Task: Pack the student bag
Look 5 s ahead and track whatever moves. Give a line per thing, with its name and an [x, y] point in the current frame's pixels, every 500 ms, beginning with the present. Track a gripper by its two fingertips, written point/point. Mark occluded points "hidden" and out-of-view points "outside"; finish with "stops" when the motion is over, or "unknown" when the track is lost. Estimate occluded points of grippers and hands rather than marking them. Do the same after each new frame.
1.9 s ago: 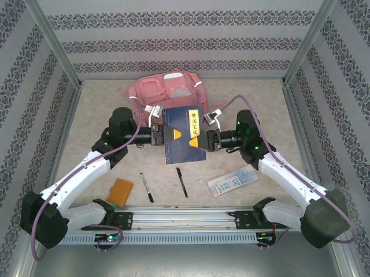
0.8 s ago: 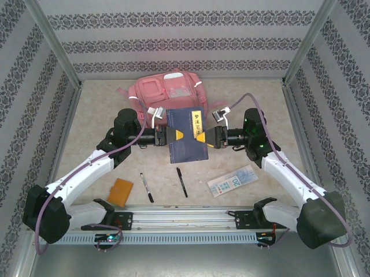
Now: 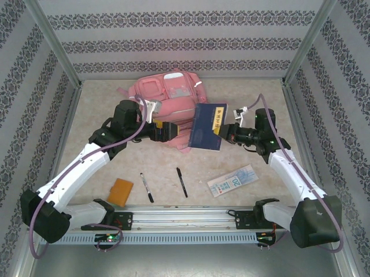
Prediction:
dark blue book with yellow label: [208, 126] [224, 126] [226, 129] [204, 135] [184, 132] [177, 119] [175, 117] [175, 118] [176, 116] [176, 113] [176, 109]
pink backpack: [170, 109] [170, 109] [170, 109] [174, 115] [179, 124] [183, 123] [184, 123] [183, 123] [185, 121] [186, 118] [185, 116]
robot's left gripper: [164, 125]/[179, 129] [163, 125]/[178, 135] [173, 130]/[173, 131] [170, 99]/[171, 99] [177, 91]/[178, 91] [180, 95]/[180, 96] stops
robot's right gripper: [214, 132]/[214, 132] [237, 130]/[237, 130] [233, 133]/[233, 133] [208, 146]/[208, 147] [188, 133]/[188, 133] [183, 121]/[183, 121] [181, 118]/[182, 121] [191, 128]/[192, 129] [177, 142]/[177, 142] [188, 130]/[188, 130] [191, 122]/[191, 122]

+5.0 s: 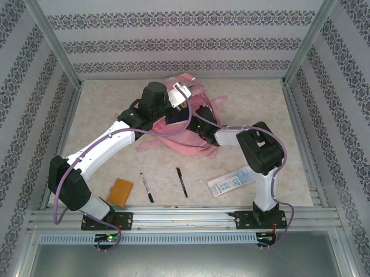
pink backpack: [185, 116] [183, 118] [181, 119] [179, 121] [179, 121] [179, 118] [180, 114] [181, 111] [185, 112] [188, 111] [190, 111]
robot's left gripper: [180, 97]/[181, 97] [180, 97]/[181, 97] [180, 98]/[184, 102] [167, 107]/[179, 116] [142, 133]/[157, 131] [134, 139]/[148, 135] [141, 135]/[150, 132] [149, 129]/[149, 129] [164, 136]/[164, 135] [170, 136]/[170, 136] [173, 136]/[173, 136]
robot's right gripper: [192, 122]/[192, 122] [199, 110]/[199, 110] [201, 114]/[204, 116] [217, 130]/[225, 135] [196, 152]/[208, 157] [205, 147]/[209, 149] [211, 136]/[212, 137] [212, 131]/[213, 132] [222, 120]/[231, 125] [187, 156]/[201, 146] [182, 153]/[189, 144]

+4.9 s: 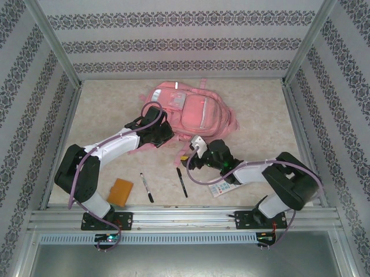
robot's left gripper: [172, 136]/[172, 136] [175, 135]/[175, 135] [176, 136]/[176, 135] [176, 135]/[176, 135] [165, 129]/[165, 129] [154, 124]/[154, 123] [147, 123]/[154, 117] [172, 143]/[182, 136] [182, 143]/[185, 141] [187, 141]/[187, 141] [189, 141]/[189, 141]
robot's right gripper: [182, 156]/[191, 145] [183, 147]/[188, 141] [184, 142]/[186, 140] [185, 139]/[185, 139] [192, 141]/[192, 141] [201, 147]/[201, 147] [197, 149]/[197, 149] [193, 152]/[193, 152] [190, 153]/[191, 153] [189, 157]/[191, 155] [192, 155]/[194, 154]

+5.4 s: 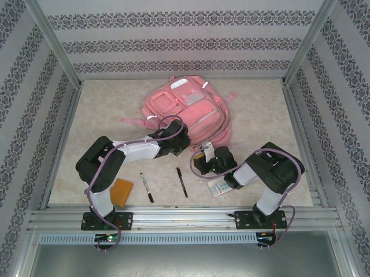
robot's left gripper: [188, 143]/[188, 143] [188, 143]/[188, 143] [189, 143]/[189, 143] [188, 143]/[188, 143] [185, 144]/[185, 144] [187, 145]/[187, 145] [187, 145]/[187, 145] [187, 145]/[188, 145] [180, 143]/[180, 143] [166, 133]/[167, 132] [151, 145]/[160, 139]
robot's right gripper: [193, 159]/[194, 158] [192, 157]/[198, 153] [192, 150]/[199, 148] [202, 147]/[202, 147] [191, 156]/[197, 154] [191, 153]/[199, 152] [191, 151]/[198, 151] [195, 151]/[195, 151] [210, 149]/[210, 149] [194, 154]/[194, 154] [170, 151]/[170, 151]

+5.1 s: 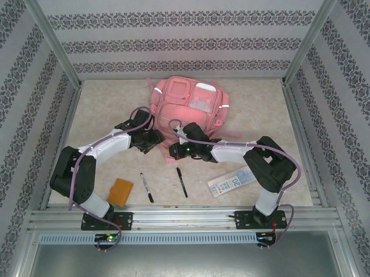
pink backpack: [188, 114] [187, 116] [188, 115] [190, 114] [191, 113] [191, 113] [190, 113] [191, 113] [194, 115] [197, 117] [199, 117]
robot's left gripper: [153, 147]/[162, 141] [159, 146]/[160, 145] [158, 140]/[158, 140] [154, 127]/[154, 126] [145, 134]/[154, 129] [161, 146]/[171, 139] [161, 145]/[170, 139] [166, 142]/[166, 142] [169, 138]/[169, 137] [168, 141]/[168, 140] [171, 139]/[171, 139]
robot's right gripper: [169, 152]/[169, 152] [165, 155]/[165, 155] [191, 149]/[191, 149] [189, 142]/[189, 142] [185, 150]/[185, 150] [184, 153]/[186, 152] [182, 154]/[186, 154] [186, 151]/[186, 151] [192, 148]/[192, 148] [186, 156]/[186, 156] [194, 154]/[194, 154]

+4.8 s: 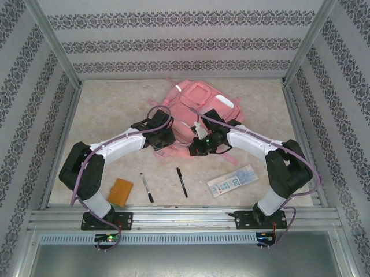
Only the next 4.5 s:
robot's left gripper: [169, 141]/[169, 141] [171, 138]/[171, 138] [165, 135]/[167, 135] [164, 136]/[173, 133] [162, 140]/[171, 137] [163, 141]/[170, 138] [162, 140]/[169, 138] [166, 139]/[167, 139] [171, 139]/[171, 139] [164, 137]/[164, 136]
robot's right gripper: [191, 155]/[191, 155] [193, 158]/[194, 158] [196, 151]/[213, 148] [193, 156]/[201, 155] [187, 153]/[194, 151] [183, 152]/[186, 150] [186, 147]/[186, 147] [192, 150]/[192, 150] [200, 149]/[200, 149] [218, 151]/[218, 151]

